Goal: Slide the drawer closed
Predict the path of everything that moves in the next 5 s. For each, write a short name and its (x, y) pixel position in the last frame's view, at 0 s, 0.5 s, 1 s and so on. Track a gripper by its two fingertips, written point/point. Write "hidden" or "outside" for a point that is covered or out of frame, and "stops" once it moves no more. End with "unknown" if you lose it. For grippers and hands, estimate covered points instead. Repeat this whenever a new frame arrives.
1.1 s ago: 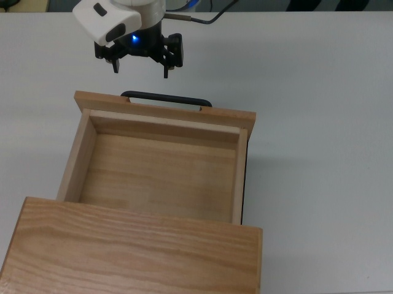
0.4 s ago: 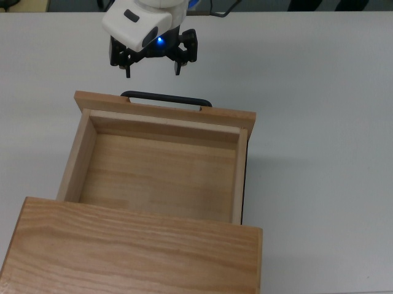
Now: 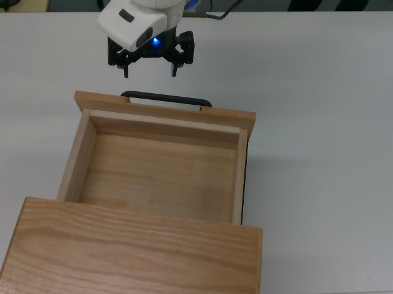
wooden drawer with black handle: (158, 168) (158, 168) (158, 168) (155, 184) (147, 227) (140, 267) (138, 280) stops
gripper: (129, 74)/(171, 74) (131, 74)/(152, 74) (159, 89)/(160, 89) (170, 122)/(170, 122) (163, 162)/(163, 162) (146, 205)/(147, 205) (141, 208)/(141, 208) (141, 158)/(142, 158) (136, 75)/(145, 75) (125, 67)/(159, 64) (119, 64)/(165, 62)

